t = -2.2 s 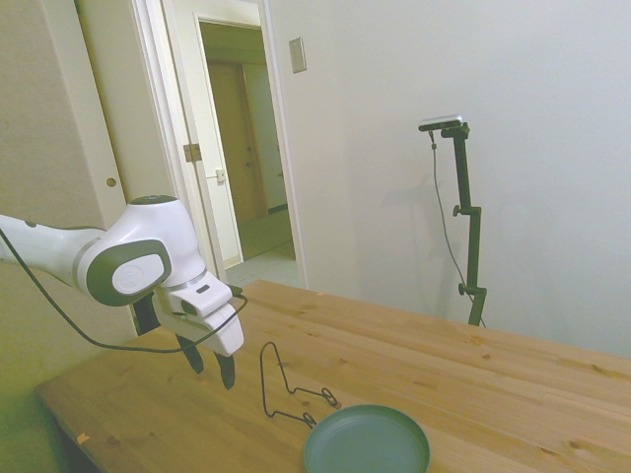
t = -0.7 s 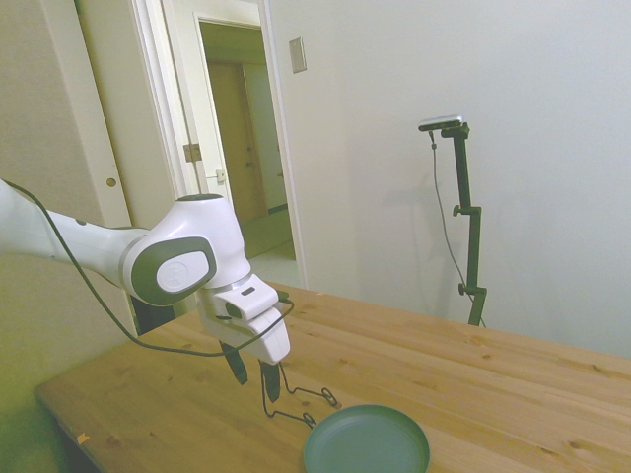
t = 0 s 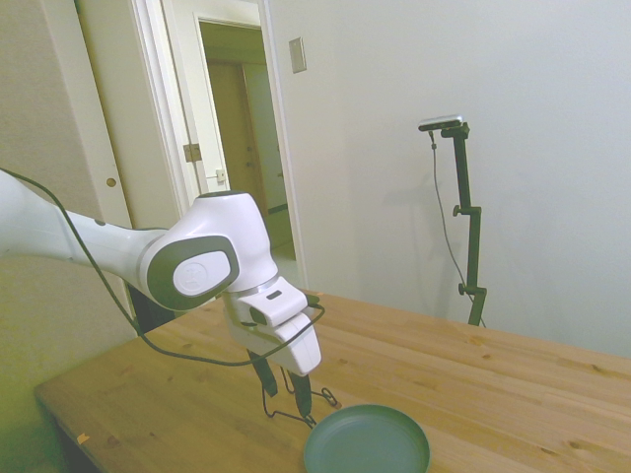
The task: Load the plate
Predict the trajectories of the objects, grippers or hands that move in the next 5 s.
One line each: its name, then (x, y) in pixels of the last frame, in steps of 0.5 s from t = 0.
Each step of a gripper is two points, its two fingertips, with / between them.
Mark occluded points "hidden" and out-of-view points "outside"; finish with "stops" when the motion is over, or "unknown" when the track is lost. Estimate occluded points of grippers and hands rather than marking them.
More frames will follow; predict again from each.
green plate: (367, 449) (367, 449) (367, 449) (367, 449) (367, 449) (367, 449) (367, 449) (368, 450) (375, 454) (378, 462) (375, 465)
gripper: (301, 410)/(272, 391) (327, 417)/(297, 397) (334, 431)/(303, 410) (341, 442)/(308, 424) (328, 438)/(297, 425) (332, 441)/(302, 431) (345, 440)/(315, 430) (343, 441)/(317, 433) (337, 444)/(323, 439) (332, 440)/(331, 440) (327, 441)/(327, 441)

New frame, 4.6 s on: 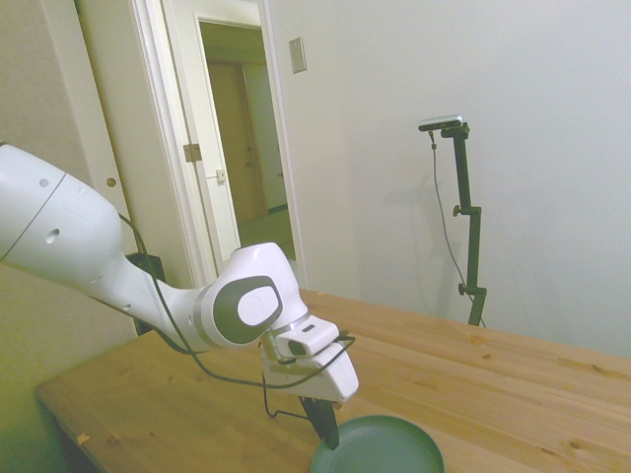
green plate: (378, 464) (375, 465) (354, 450) (332, 423) (311, 383) (294, 358) (284, 349) (279, 342) (277, 338) (275, 342) (272, 345)
gripper: (332, 440)/(331, 440) (324, 440)/(324, 440) (302, 419)/(302, 419) (283, 383)/(283, 383) (259, 347)/(259, 347) (253, 329)/(253, 329) (239, 317)/(239, 317) stops

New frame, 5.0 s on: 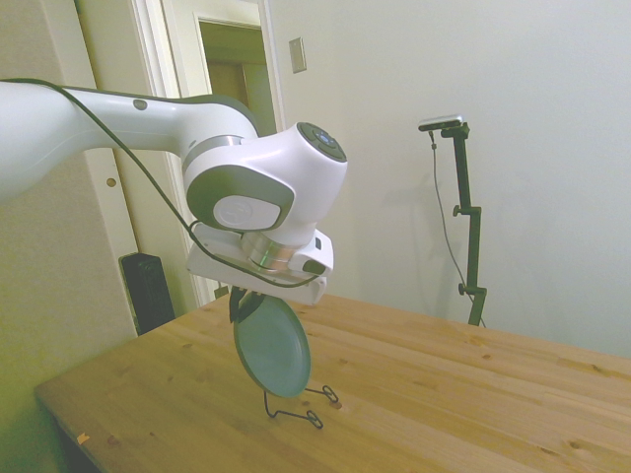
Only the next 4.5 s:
green plate: (272, 345) (271, 349) (270, 353) (275, 355) (277, 355) (280, 358) (284, 363) (289, 366) stops
gripper: (235, 318)/(235, 318) (238, 321)/(238, 321) (241, 325)/(241, 325) (247, 324)/(247, 324) (253, 324)/(253, 324) (255, 329)/(255, 329) (261, 333)/(261, 333) (265, 336)/(265, 336) (267, 338)/(267, 338) (274, 342)/(263, 337)

